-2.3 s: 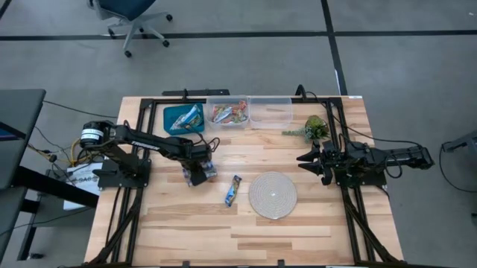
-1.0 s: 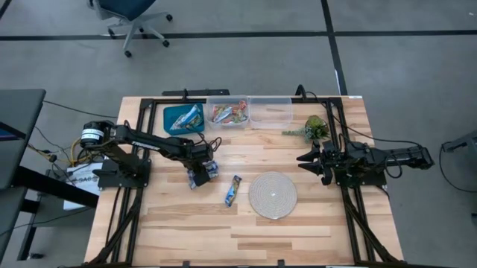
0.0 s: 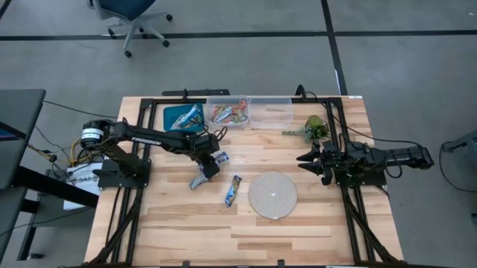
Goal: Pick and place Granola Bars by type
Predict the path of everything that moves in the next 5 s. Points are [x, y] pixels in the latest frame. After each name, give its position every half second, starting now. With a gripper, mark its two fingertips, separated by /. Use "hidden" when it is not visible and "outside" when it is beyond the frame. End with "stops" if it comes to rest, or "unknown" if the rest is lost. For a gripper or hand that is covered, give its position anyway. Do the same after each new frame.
blue granola bar: [214, 162] [230, 153] [256, 122] [259, 132] [259, 132] [259, 132] [259, 132] [258, 134] [258, 136] [260, 138] [261, 140]
robot's left gripper: [213, 161]/[215, 163] [228, 153]/[229, 155] [254, 119]/[256, 121] [266, 103]/[268, 105] [263, 118]/[264, 121] [254, 130]/[256, 138] [251, 129]/[253, 136] [250, 130]/[253, 137] [248, 126]/[251, 132] [251, 136]/[251, 136] [254, 148]/[254, 148]

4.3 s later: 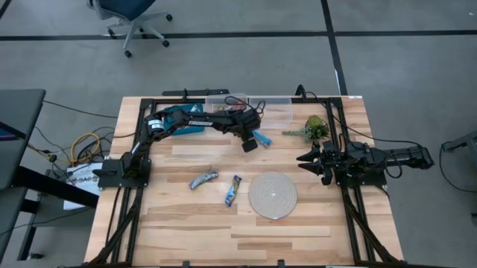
blue granola bar: [260, 138] [261, 139] [262, 141] [262, 142] [262, 142] [262, 142] [261, 141] [264, 130] [269, 107] [269, 110] [268, 118]
robot's left gripper: [250, 133]/[251, 134] [252, 145]/[252, 145] [253, 150]/[253, 150] [255, 142]/[256, 145] [254, 139]/[256, 147] [252, 137]/[253, 143] [252, 142]/[252, 142] [254, 135]/[254, 135] [263, 106]/[263, 106] [262, 99]/[263, 103] [258, 101]/[263, 109]

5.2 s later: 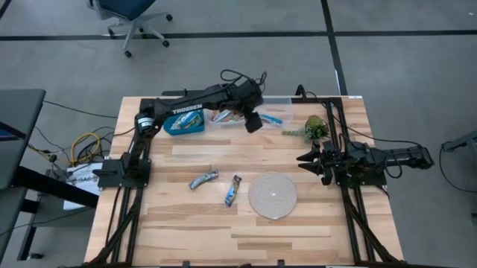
silver-blue granola bar: [203, 179] [203, 179] [203, 179] [203, 179] [203, 179] [203, 179] [203, 179] [203, 179] [209, 180] [217, 180] [218, 181]
robot's left gripper: [254, 109]/[258, 117] [252, 126]/[255, 132] [239, 141]/[242, 147] [214, 156]/[218, 161] [199, 171]/[203, 176] [196, 173]/[200, 181] [200, 175]/[204, 185] [199, 175]/[203, 184] [201, 177]/[203, 182] [213, 178]/[215, 183] [214, 178]/[216, 183]

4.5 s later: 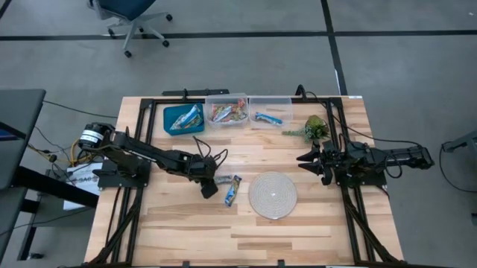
silver-blue granola bar: [217, 180] [218, 181] [218, 181] [220, 181] [225, 179] [238, 158] [255, 128] [264, 108] [268, 100] [265, 111] [264, 116]
robot's left gripper: [213, 178]/[215, 183] [214, 178]/[216, 183] [213, 178]/[215, 186] [210, 179]/[212, 186] [213, 182]/[214, 184] [232, 169]/[233, 171] [248, 129]/[250, 130] [258, 103]/[260, 105] [262, 99]/[263, 101] [259, 101]/[261, 104] [257, 100]/[261, 107]

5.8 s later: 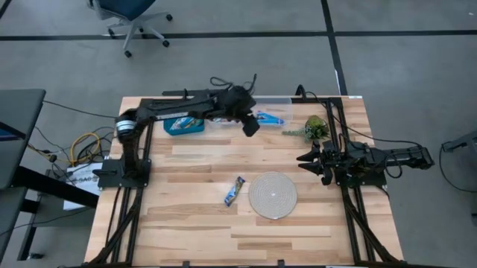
blue and gold granola bar: [235, 191] [235, 191] [235, 191] [235, 191] [235, 191] [235, 191] [234, 191] [234, 191] [241, 169] [253, 134] [260, 103]
robot's left gripper: [253, 112]/[258, 118] [231, 143]/[236, 149] [220, 175]/[225, 181] [228, 186]/[232, 193] [234, 187]/[239, 193] [231, 186]/[237, 192] [233, 191]/[238, 197] [235, 194]/[236, 195] [242, 185]/[243, 186] [254, 148]/[255, 148] [254, 97]/[255, 97]

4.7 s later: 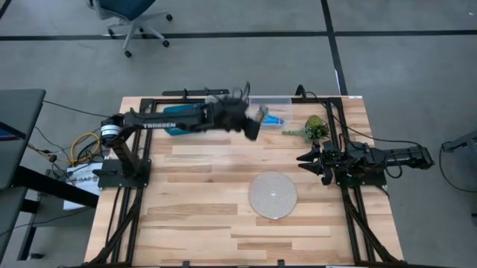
blue and gold granola bar: [258, 120] [261, 92] [271, 91] [269, 104] [268, 109] stops
robot's left gripper: [259, 125]/[260, 125] [261, 94]/[262, 95] [271, 93]/[272, 94] [269, 91]/[271, 95] [268, 97]/[270, 101] [272, 113]/[274, 116] [256, 130]/[258, 133] [222, 142]/[223, 146] [205, 150]/[206, 153] [197, 149]/[197, 153] [191, 147]/[191, 151]

